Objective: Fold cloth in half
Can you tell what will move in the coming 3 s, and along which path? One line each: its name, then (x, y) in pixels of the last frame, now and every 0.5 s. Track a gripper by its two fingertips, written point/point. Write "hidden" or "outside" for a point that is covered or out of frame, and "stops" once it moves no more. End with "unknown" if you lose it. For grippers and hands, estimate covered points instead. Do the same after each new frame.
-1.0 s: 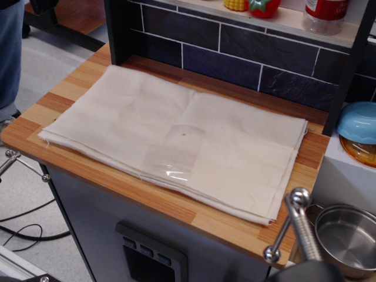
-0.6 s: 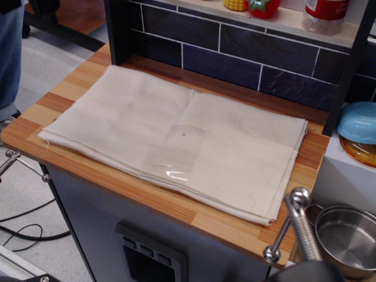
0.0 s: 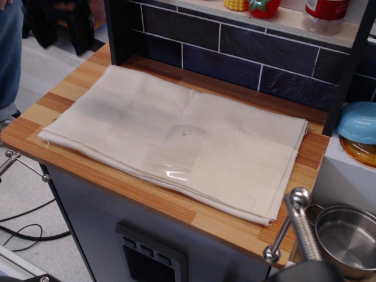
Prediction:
white cloth: (179, 141) (179, 141) (179, 141) (175, 138) (171, 133) (167, 128) (164, 125)
black robot gripper: (46, 47)/(81, 55) (56, 74)/(90, 84) (69, 98)/(102, 109) (83, 93)/(106, 103) (92, 79)/(108, 86) (102, 64)/(110, 69) (107, 56)/(112, 59)

